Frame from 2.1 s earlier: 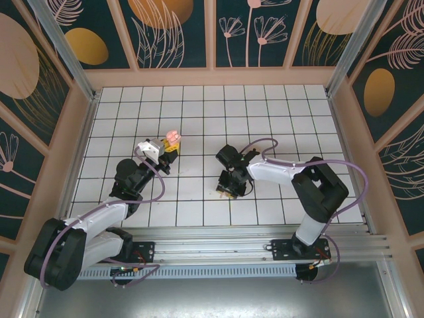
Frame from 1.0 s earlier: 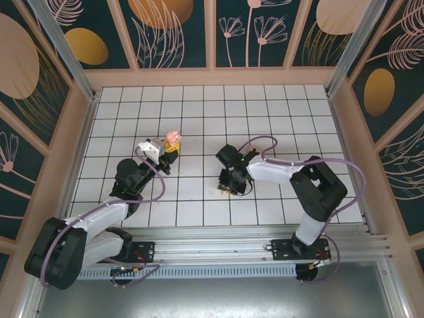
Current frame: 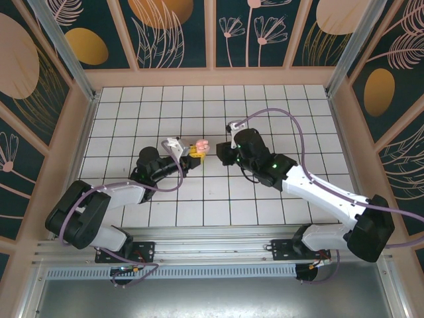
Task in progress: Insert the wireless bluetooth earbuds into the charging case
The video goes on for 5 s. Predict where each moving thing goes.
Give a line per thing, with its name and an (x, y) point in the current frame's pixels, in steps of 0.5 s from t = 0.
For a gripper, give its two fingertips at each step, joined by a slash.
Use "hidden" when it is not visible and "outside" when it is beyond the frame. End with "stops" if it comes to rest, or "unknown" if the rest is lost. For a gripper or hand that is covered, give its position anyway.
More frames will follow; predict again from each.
pink charging case: (202, 146) (203, 145) (203, 144) (202, 143) (201, 141) stops
robot's right gripper: (219, 146)/(223, 145) (206, 143)/(210, 142) (206, 143)/(209, 142) (204, 145)/(208, 143) (202, 147)/(209, 144) (205, 141)/(216, 138) (209, 141)/(216, 141) (206, 143)/(211, 143) stops

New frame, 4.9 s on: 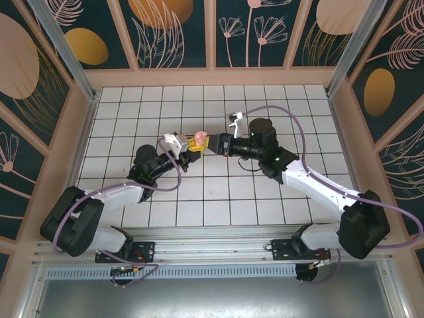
pink charging case: (200, 138) (200, 138) (200, 138) (200, 138) (200, 138) (200, 138) (200, 138) (200, 139) (201, 140) (207, 147) (208, 151)
pink earbud: (203, 141) (202, 141) (201, 142) (202, 141) (202, 140) (202, 141) (202, 141) (201, 141) (201, 142) (208, 148) (209, 152)
robot's left gripper: (202, 142)/(204, 145) (202, 142)/(204, 145) (202, 142)/(204, 145) (202, 143)/(204, 145) (202, 143)/(204, 145) (202, 142)/(204, 145) (202, 143)/(204, 145) (202, 143)/(204, 145) (202, 143)/(204, 146) (206, 150)/(208, 153) (207, 153)/(209, 157)
robot's right gripper: (205, 141)/(209, 141) (204, 142)/(208, 142) (202, 143)/(205, 143) (203, 142)/(208, 142) (205, 141)/(209, 141) (204, 142)/(209, 142) (204, 143)/(207, 144) (201, 145)/(203, 145) (203, 142)/(207, 141) (215, 144)/(224, 130) (210, 156)/(212, 136)

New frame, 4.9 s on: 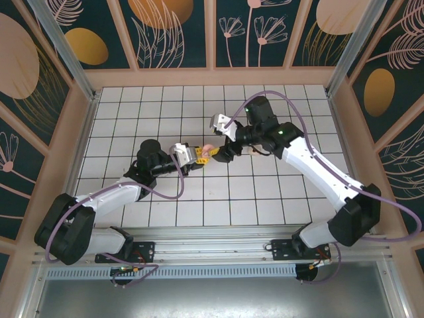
pink charging case: (208, 150) (209, 151) (209, 152) (213, 140) hidden hidden hidden (234, 151) stops
robot's left gripper: (207, 154)/(208, 157) (208, 153)/(209, 157) (208, 152)/(210, 156) (213, 142)/(214, 145) (237, 137)/(239, 136) (239, 147)/(241, 146) (236, 153)/(239, 152) (227, 155)/(238, 152) (176, 125)/(199, 121) (110, 155)/(134, 146) (105, 159)/(128, 151)
robot's right gripper: (210, 153)/(213, 133) (210, 162)/(210, 146) (214, 164)/(214, 151) (238, 133)/(245, 129) (258, 130)/(265, 133) (262, 134)/(269, 137) (263, 135)/(269, 139) (264, 136)/(271, 140) (269, 140)/(289, 148) (284, 143)/(306, 148) (286, 142)/(308, 146)

